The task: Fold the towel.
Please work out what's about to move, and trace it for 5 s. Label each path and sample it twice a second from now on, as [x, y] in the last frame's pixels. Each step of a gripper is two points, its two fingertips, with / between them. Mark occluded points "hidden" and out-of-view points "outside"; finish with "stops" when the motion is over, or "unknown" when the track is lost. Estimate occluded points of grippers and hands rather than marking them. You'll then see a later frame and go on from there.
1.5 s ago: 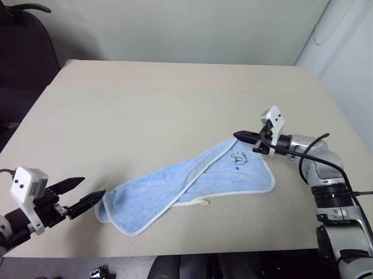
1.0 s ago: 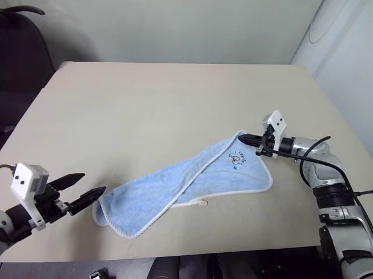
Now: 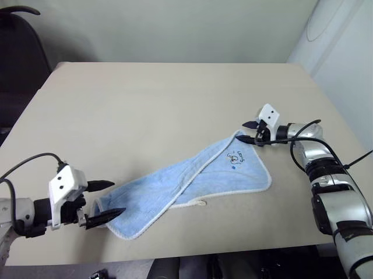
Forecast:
light blue towel: [184, 184] [184, 184] [184, 184] [184, 184] [184, 184] [187, 181] [190, 178] [189, 177] [187, 183] [186, 184] [184, 185]
left gripper: [115, 184]/[126, 209] [121, 193]/[125, 223] [126, 203]/[124, 238] [133, 216]/[124, 253] [136, 219]/[133, 232] [135, 206]/[136, 211] [135, 191]/[138, 195] [131, 187]/[136, 193] [139, 216]/[142, 228] [143, 219]/[144, 230] [145, 228]/[146, 233]
right gripper: [242, 124]/[235, 137] [239, 129]/[235, 137] [237, 133]/[234, 137] [232, 135]/[230, 137] [232, 137]/[230, 138] [232, 137]/[230, 138] [233, 136]/[231, 138] [236, 134]/[234, 136] [234, 137]/[231, 139] stops

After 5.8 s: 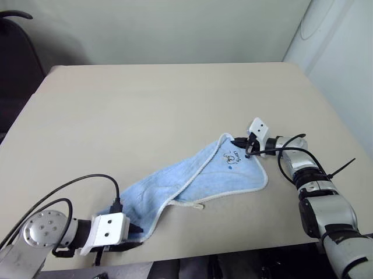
light blue towel: [184, 185] [183, 185] [177, 147] [181, 115] [190, 128] [196, 166] [191, 155] [184, 123] [189, 144] [187, 164] [183, 163]
left gripper: [143, 231]/[143, 243] [137, 202]/[139, 205] [104, 111]/[108, 114] [91, 83]/[94, 85] [103, 126]/[106, 127] [114, 186]/[118, 187] [107, 153]/[110, 155] [85, 117]/[89, 118] [91, 148]/[95, 149] [98, 166]/[103, 167] [101, 158]/[108, 160]
right gripper: [233, 140]/[230, 142] [233, 140]/[230, 142] [250, 115]/[248, 117] [272, 93]/[270, 95] [282, 116]/[279, 117] [280, 165]/[277, 169] [274, 128]/[272, 131] [285, 103]/[282, 106] [284, 131]/[281, 134] [267, 140]/[264, 143] [256, 130]/[252, 137]

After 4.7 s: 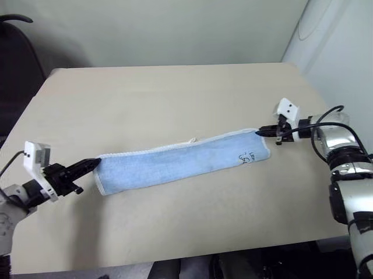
light blue towel: [182, 163] [184, 163] [184, 163] [183, 163] [181, 163] [179, 163] [184, 160] [186, 156] [174, 164] stops
left gripper: [97, 158]/[101, 159] [103, 157]/[113, 160] [82, 145]/[98, 148] [111, 141]/[127, 150] [143, 146]/[156, 159] [158, 149]/[171, 163] [158, 153]/[171, 167] [154, 155]/[168, 167] [156, 153]/[169, 165] [142, 157]/[157, 165] [126, 163]/[141, 166]
right gripper: [258, 130]/[255, 133] [255, 131]/[250, 140] [267, 137]/[264, 141] [265, 147]/[261, 144] [257, 153]/[249, 143] [249, 151]/[241, 140] [248, 144]/[245, 140] [242, 132]/[240, 131] [204, 155]/[202, 157] [197, 153]/[195, 155] [193, 149]/[191, 152]

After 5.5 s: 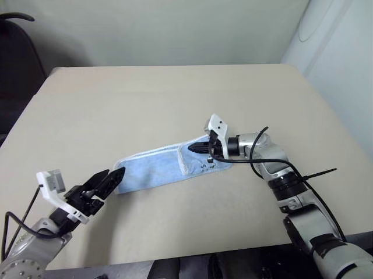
light blue towel: [174, 163] [174, 163] [175, 163] [173, 164] [173, 164] [171, 166] [169, 167] [170, 166] [174, 164] [173, 163] [183, 155]
left gripper: [110, 170]/[125, 167] [121, 180]/[128, 173] [127, 178]/[133, 168] [128, 180]/[132, 173] [130, 184]/[132, 181] [123, 177]/[126, 173] [114, 169]/[117, 164] [116, 186]/[120, 175] [121, 186]/[125, 173] [126, 183]/[128, 178] [142, 147]/[144, 145]
right gripper: [190, 146]/[188, 148] [187, 144]/[184, 146] [194, 153]/[192, 155] [196, 146]/[194, 148] [200, 122]/[198, 124] [204, 120]/[202, 121] [208, 117]/[206, 119] [204, 121]/[202, 122] stops

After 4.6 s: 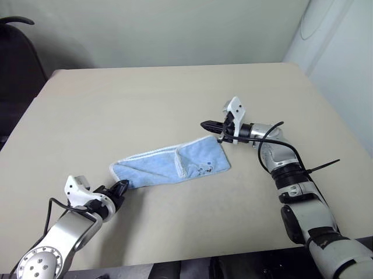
light blue towel: [172, 163] [186, 153] [188, 152] [198, 152] [205, 153] stops
left gripper: [127, 183]/[128, 180] [146, 138]/[148, 136] [171, 138]/[173, 136] [202, 149]/[203, 147] [220, 155]/[223, 153] [195, 137]/[205, 138] [184, 134]/[190, 136] [182, 127]/[187, 128] [180, 120]/[184, 120] [185, 143]/[188, 143] [173, 149]/[177, 149]
right gripper: [202, 123]/[200, 124] [205, 121]/[203, 123] [209, 119]/[206, 121] [221, 111]/[219, 112] [232, 105]/[229, 106] [229, 113]/[227, 115] [224, 123]/[221, 124] [221, 128]/[218, 130] [217, 134]/[215, 135] [225, 122]/[217, 130] [228, 131]/[218, 138]

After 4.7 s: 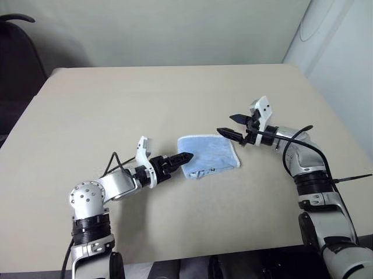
light blue towel: [207, 155] [206, 155] [202, 156] [202, 152] [241, 137] [292, 128] [296, 133] [295, 133] [294, 135] [290, 133] [290, 133]
left gripper: [190, 154]/[194, 155] [162, 145]/[165, 146] [149, 139]/[153, 140] [155, 138]/[159, 138] [158, 136]/[162, 135] [162, 132]/[166, 131] [168, 130]/[171, 130] [168, 131]/[171, 130] [165, 132]/[168, 131] [145, 127]/[147, 127] [126, 135]/[129, 135]
right gripper: [229, 117]/[217, 129] [227, 140]/[219, 143] [218, 158]/[212, 155] [209, 159]/[204, 156] [245, 141]/[243, 139] [293, 133]/[292, 130] [299, 144]/[300, 136] [304, 144]/[303, 132] [309, 134]/[308, 128] [312, 107]/[312, 103] [258, 113]/[256, 113]

